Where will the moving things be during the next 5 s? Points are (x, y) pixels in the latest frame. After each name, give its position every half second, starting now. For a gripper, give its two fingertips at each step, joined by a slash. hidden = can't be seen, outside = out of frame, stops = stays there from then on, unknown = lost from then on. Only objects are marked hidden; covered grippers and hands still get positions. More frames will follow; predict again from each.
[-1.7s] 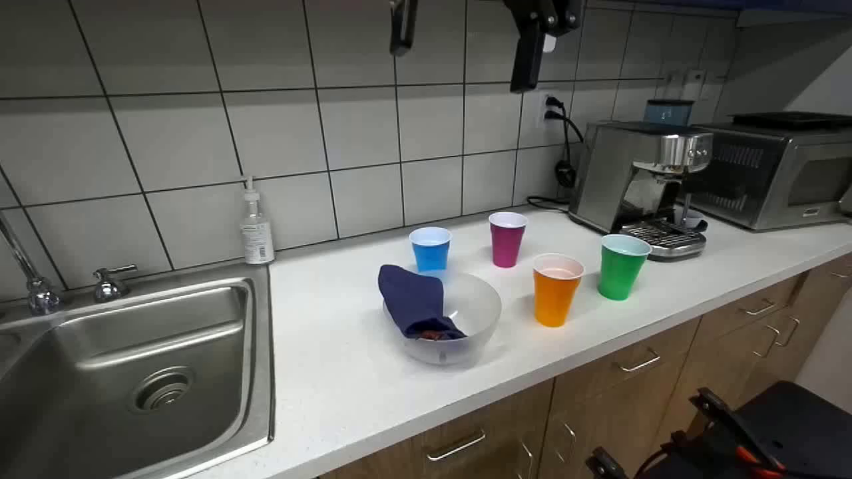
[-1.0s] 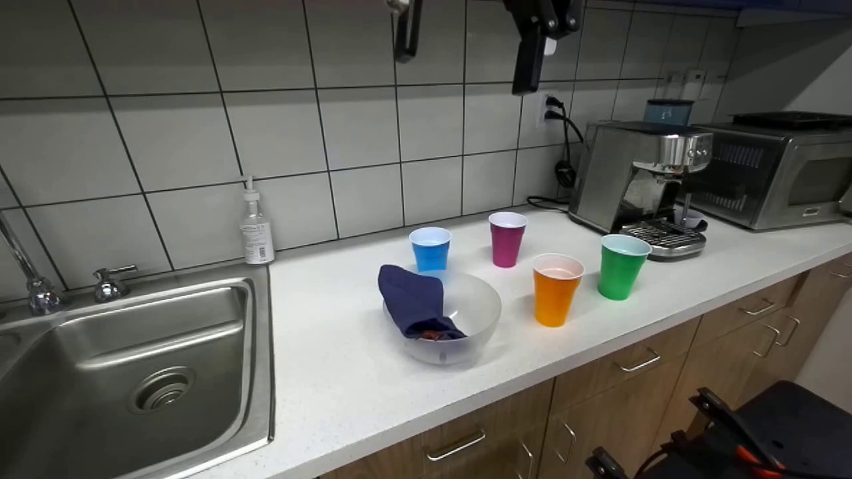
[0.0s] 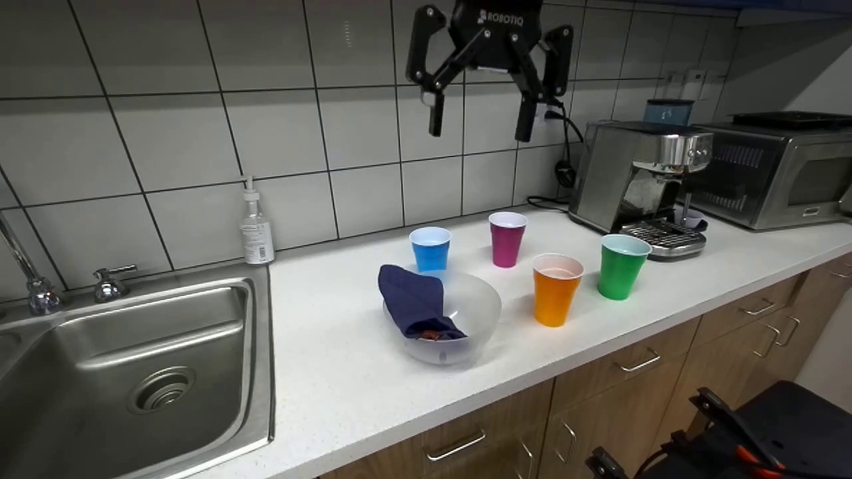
gripper: (518, 139)/(440, 135) (520, 161)/(454, 162) (517, 184)/(460, 185) (504, 194)/(453, 194) (489, 206)/(442, 206) (475, 218)/(430, 219) (470, 228)/(427, 229) (468, 233)/(427, 233) (469, 237)/(429, 238) (467, 242)/(429, 243) (452, 247)/(437, 247)

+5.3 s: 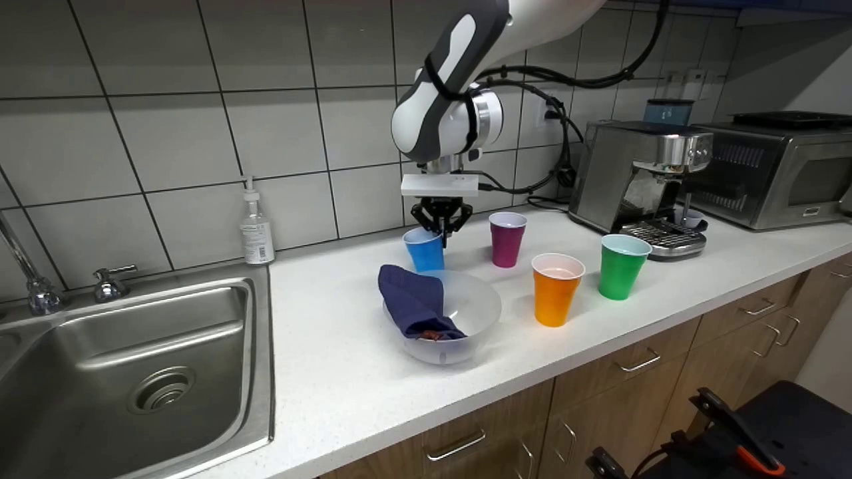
blue plastic cup: (426, 254) (426, 248) (426, 241) (427, 235) (435, 234) (442, 233) (449, 228) (459, 223) (471, 217) (493, 214) (517, 212)
gripper: (445, 247)/(442, 247) (442, 244)/(441, 244) (442, 234)/(441, 234) (446, 227)/(445, 227) (454, 225)/(453, 225) (464, 223)/(462, 223) (471, 219)/(469, 219) (481, 213)/(480, 213) (495, 207)/(493, 207) (518, 204)/(516, 204) (543, 201)/(541, 201)

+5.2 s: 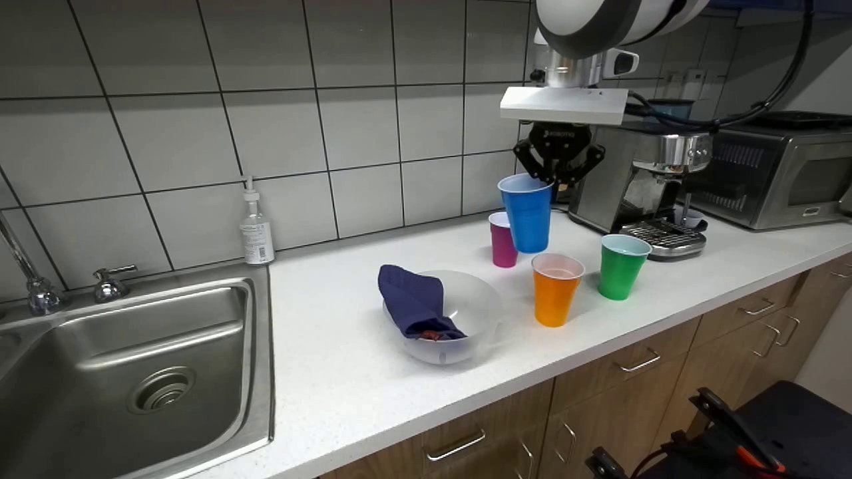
blue plastic cup: (527, 212) (548, 222) (559, 230) (562, 236) (561, 239) (559, 239) (553, 239) (548, 240) (545, 242) (549, 248) (553, 260)
gripper: (553, 201)/(551, 201) (576, 211)/(574, 211) (589, 219)/(586, 219) (589, 227)/(587, 226) (587, 229)/(585, 229) (584, 229)/(582, 229) (577, 232)/(575, 231) (571, 233)/(569, 232) (568, 236)/(566, 235) (572, 244)/(570, 244) (576, 250)/(574, 249)

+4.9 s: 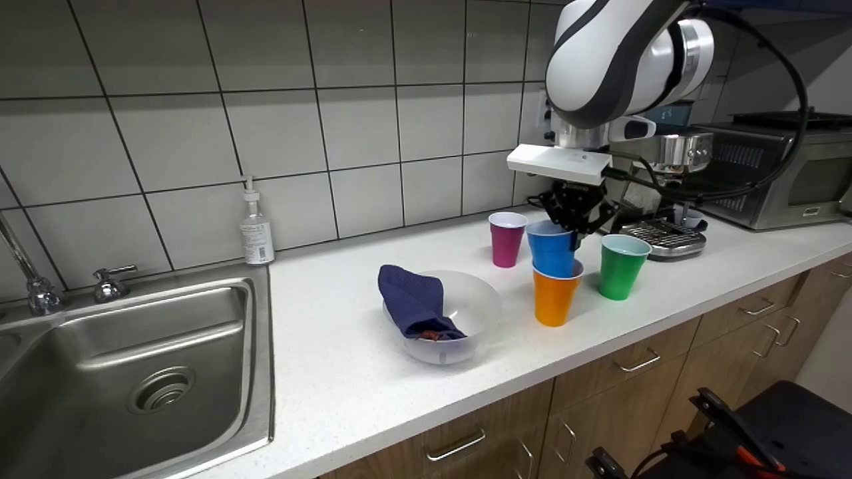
blue plastic cup: (552, 253) (555, 279) stops
gripper: (575, 249)/(573, 248) (587, 252)/(566, 246) (602, 249)/(553, 235) (597, 238)/(549, 224) (593, 224)/(549, 212) (590, 219)/(549, 209) (574, 218)/(535, 208) (555, 221)/(519, 212) (548, 226)/(513, 217) (542, 235)/(508, 225) (534, 241)/(516, 235)

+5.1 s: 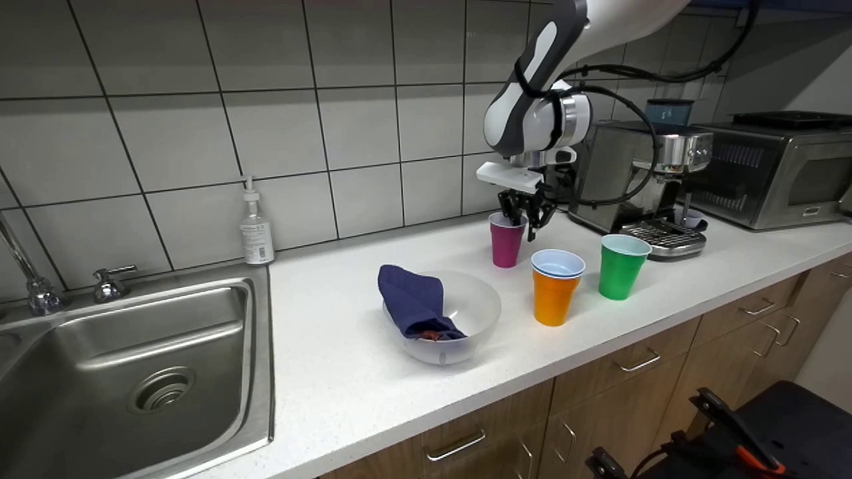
magenta plastic cup: (506, 238) (506, 239) (505, 236) (501, 223) (502, 212) (501, 205) (501, 198) (504, 193) (510, 190) (520, 189) (532, 199)
gripper: (533, 240)/(517, 236) (524, 236)/(522, 235) (522, 232)/(520, 232) (519, 219)/(517, 218) (520, 207)/(519, 207) (520, 200)/(518, 200) (521, 195)/(519, 194) (526, 188)/(524, 187) (530, 184)/(528, 184) (543, 184)/(540, 183) (559, 191)/(557, 190)

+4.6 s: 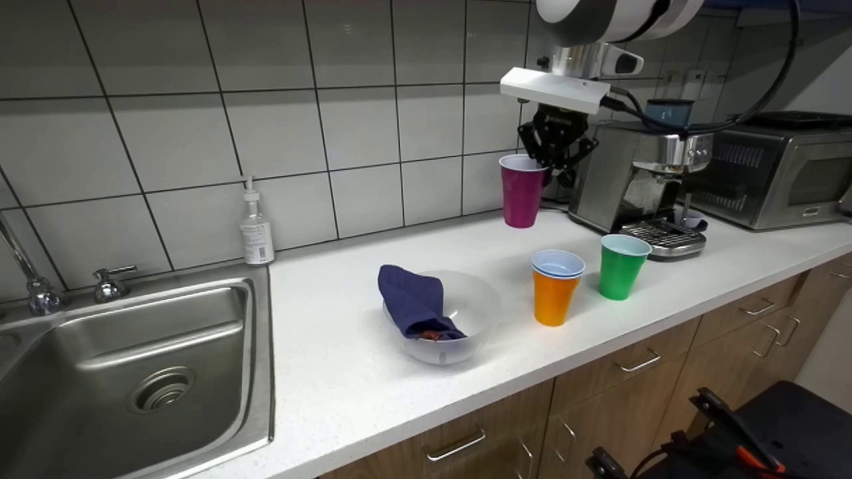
magenta plastic cup: (522, 189) (535, 201) (548, 213) (557, 220) (563, 224) (565, 229) (566, 234) (567, 238) (564, 239) (560, 242) (559, 257)
gripper: (547, 185)/(544, 184) (562, 193)/(560, 192) (576, 207)/(574, 207) (586, 215)/(583, 214) (591, 217)/(589, 217) (592, 221)/(590, 220) (593, 226)/(590, 226) (595, 231)/(592, 231) (591, 233)/(589, 232) (586, 234)/(584, 234) (582, 235)/(580, 235)

